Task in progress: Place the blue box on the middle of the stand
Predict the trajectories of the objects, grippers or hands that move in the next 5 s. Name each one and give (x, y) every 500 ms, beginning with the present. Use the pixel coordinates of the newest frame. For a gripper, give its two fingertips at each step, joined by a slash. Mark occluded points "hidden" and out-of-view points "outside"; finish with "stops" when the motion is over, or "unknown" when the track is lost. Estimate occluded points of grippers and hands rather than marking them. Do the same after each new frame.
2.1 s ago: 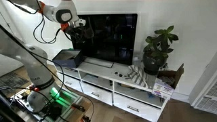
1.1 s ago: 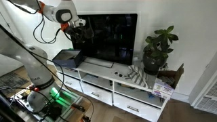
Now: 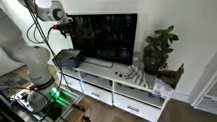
gripper: (74, 38)/(67, 38) (75, 42)/(68, 42) (75, 43)/(68, 43) (75, 48)/(69, 48) (77, 53)/(71, 52) (79, 55)/(74, 54) (79, 57)/(76, 56) (79, 58)/(78, 58) (78, 58)/(78, 58) stops

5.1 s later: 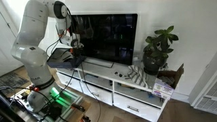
open blue box: (63, 59) (65, 59) (66, 59) (68, 60) (76, 61) (84, 62) (90, 63) (94, 64) (98, 65) stops
gripper: (76, 59)/(76, 59) (77, 62)/(76, 62) (77, 63)/(77, 63) (83, 65)/(83, 65) (92, 68)/(92, 68) (100, 67)/(100, 67) (102, 69)/(102, 69) (108, 69)/(108, 69) (110, 66)/(110, 66) (110, 66)/(110, 66) (113, 64)/(110, 64)

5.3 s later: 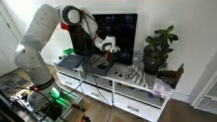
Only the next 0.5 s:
gripper: (116, 64)/(110, 63) (113, 60)/(106, 59)

